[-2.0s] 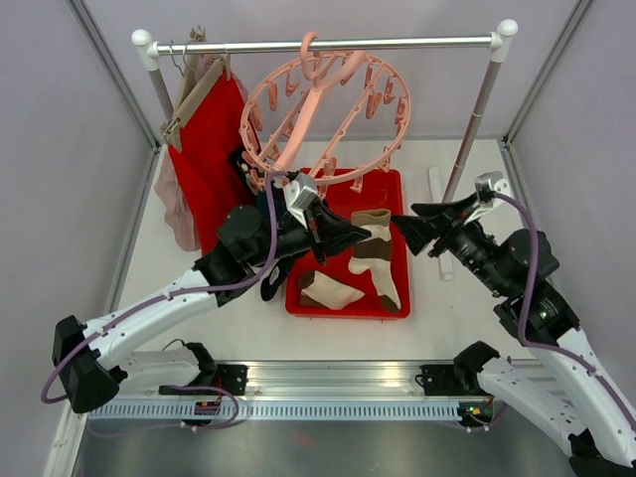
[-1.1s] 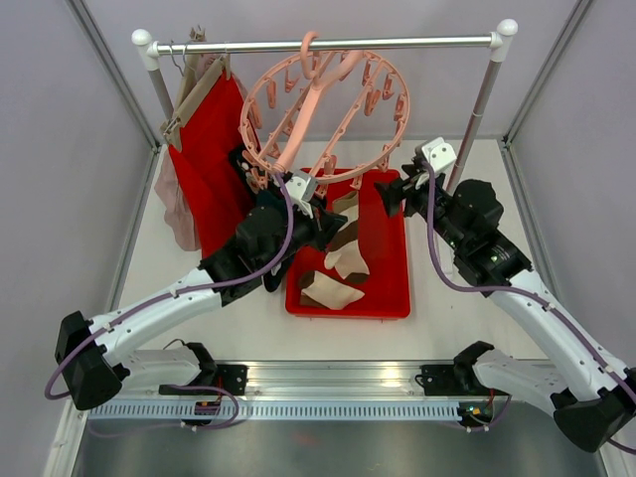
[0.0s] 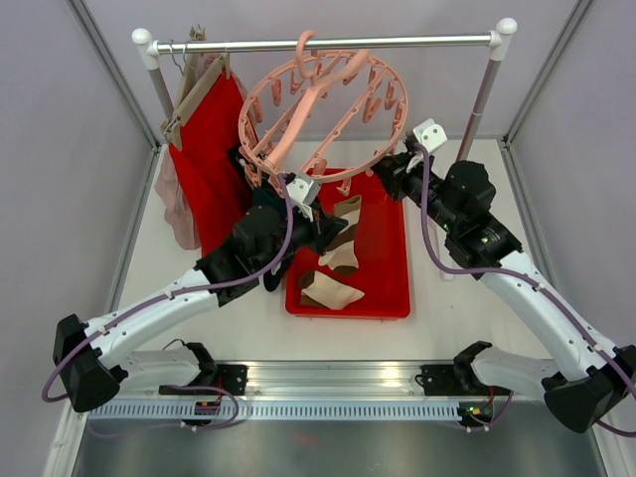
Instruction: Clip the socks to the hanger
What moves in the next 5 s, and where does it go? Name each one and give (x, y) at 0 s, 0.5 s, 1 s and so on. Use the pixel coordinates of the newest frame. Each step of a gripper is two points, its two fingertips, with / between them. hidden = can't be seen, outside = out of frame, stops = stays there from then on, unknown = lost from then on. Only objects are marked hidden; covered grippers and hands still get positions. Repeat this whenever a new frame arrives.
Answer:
cream and brown striped sock: (341, 236) (351, 241) (352, 235) (353, 232) (353, 231) (353, 232) (353, 230) (356, 229) (347, 230) (315, 236) (284, 241)
robot's left gripper: (347, 221)/(347, 221) (353, 220)/(353, 220) (356, 212)/(356, 212) (356, 208)/(356, 208) (357, 210)/(357, 210) (358, 214)/(358, 214) (357, 213)/(357, 213) (359, 204)/(359, 204) (357, 201)/(357, 201) (311, 197)/(311, 197) (270, 201)/(270, 201)
robot's right gripper: (373, 161)/(377, 158) (370, 169)/(373, 167) (370, 172)/(373, 170) (369, 173)/(372, 171) (370, 172)/(373, 170) (370, 171)/(373, 169) (368, 171)/(371, 169) (368, 172)/(371, 171) (358, 181)/(376, 171) (383, 185)/(405, 175) (377, 209)/(398, 200)

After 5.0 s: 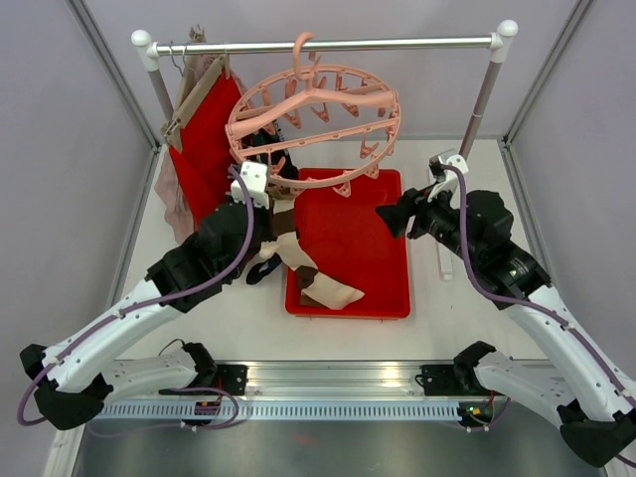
cream and brown striped sock: (328, 291) (328, 291) (328, 291) (324, 291) (323, 279) (338, 254) (346, 238) (339, 238) (333, 260) stops
robot's left gripper: (273, 201)/(273, 201) (247, 191)/(247, 191) (259, 201)/(259, 201) (274, 197)/(274, 197) (275, 198)/(275, 198) (283, 199)/(283, 199) stops
robot's right gripper: (378, 207)/(399, 198) (353, 247)/(370, 238) (335, 274)/(351, 266) (339, 301)/(357, 292) (343, 283)/(343, 283) (352, 244)/(357, 242) (363, 245)/(363, 245) (350, 235)/(350, 235) (341, 249)/(360, 246) (354, 247)/(370, 248) (344, 244)/(360, 246)

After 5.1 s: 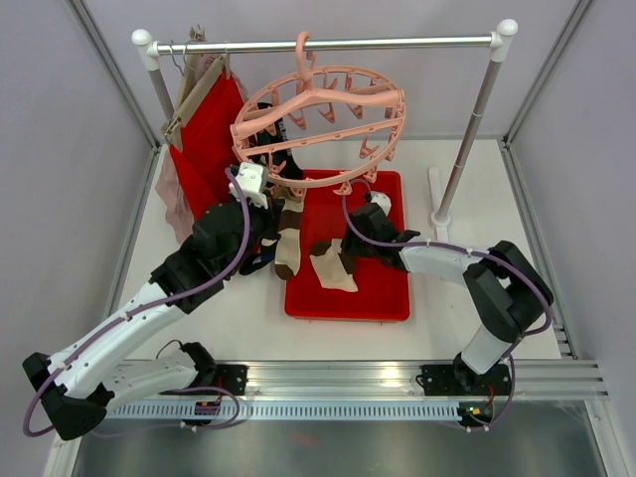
cream and brown striped sock: (286, 234) (288, 234) (303, 239) (327, 234) (330, 226) (335, 223) (333, 226) (328, 228) (324, 229) (322, 230) (320, 232)
cream and brown striped sock: (334, 264) (334, 263) (366, 249) (377, 251) (372, 266) (373, 268) (367, 260) (356, 249) (335, 244) (321, 241) (320, 241)
robot's left gripper: (283, 200)/(283, 200) (285, 200)/(285, 200) (291, 204)/(296, 206) (307, 214)/(317, 224) (336, 223)/(343, 239) (354, 227)/(357, 244) (361, 234)/(362, 240) (362, 222)/(362, 222) (342, 214)/(342, 214) (324, 207)/(324, 207) (322, 206)/(322, 206)
robot's right gripper: (343, 244)/(359, 246) (351, 242)/(351, 242) (371, 231)/(371, 231) (385, 234)/(385, 234) (383, 250)/(383, 250) (379, 250)/(379, 250) (378, 248)/(378, 248) (377, 227)/(393, 216) (378, 200)/(402, 191) (359, 195)/(381, 178) (345, 191)/(366, 171)

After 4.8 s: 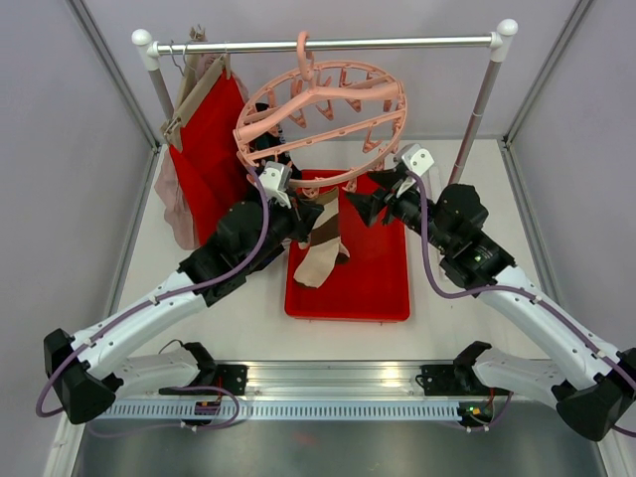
cream and brown striped sock: (322, 234) (314, 229) (314, 229) (320, 235) (309, 233) stops
cream and brown striped sock: (320, 241) (319, 241) (319, 241) (322, 241) (332, 246) (337, 245) (337, 244) (335, 243) stops
robot's left gripper: (322, 206)/(322, 206) (322, 206)/(322, 206) (322, 206)/(322, 206) (324, 208)/(324, 208) (336, 217)/(336, 217) stops
robot's right gripper: (347, 193)/(368, 173) (331, 190)/(351, 169) (335, 184)/(353, 169) (343, 176)/(348, 172) (339, 178)/(344, 174) stops

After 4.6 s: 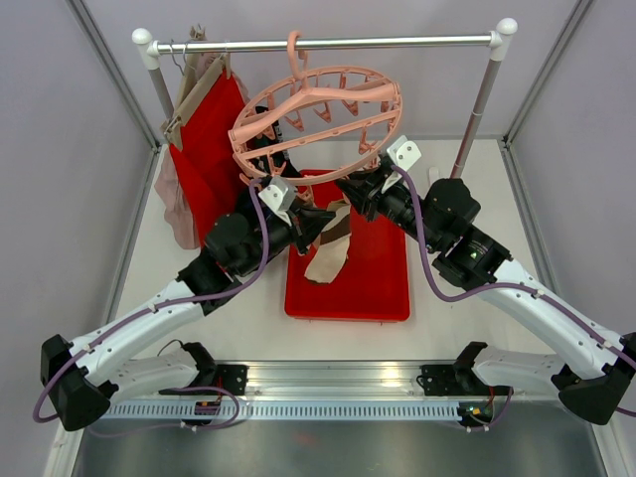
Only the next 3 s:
cream and brown striped sock: (311, 231) (311, 230) (310, 230) (316, 229) (323, 223) stops
cream and brown striped sock: (331, 242) (332, 240) (333, 238) (339, 240) (354, 218) (348, 227) (348, 223)
robot's left gripper: (335, 212)/(335, 212) (335, 212)/(335, 212) (335, 210)/(335, 210) (336, 212)/(341, 218) (319, 224)/(336, 252) (289, 248)/(307, 279) (282, 248)/(303, 277)
robot's right gripper: (337, 179)/(342, 174) (338, 179)/(343, 174) (337, 179)/(343, 174) (339, 188)/(364, 170) (376, 210)/(411, 200) (381, 234)/(415, 229) (380, 235)/(413, 230)

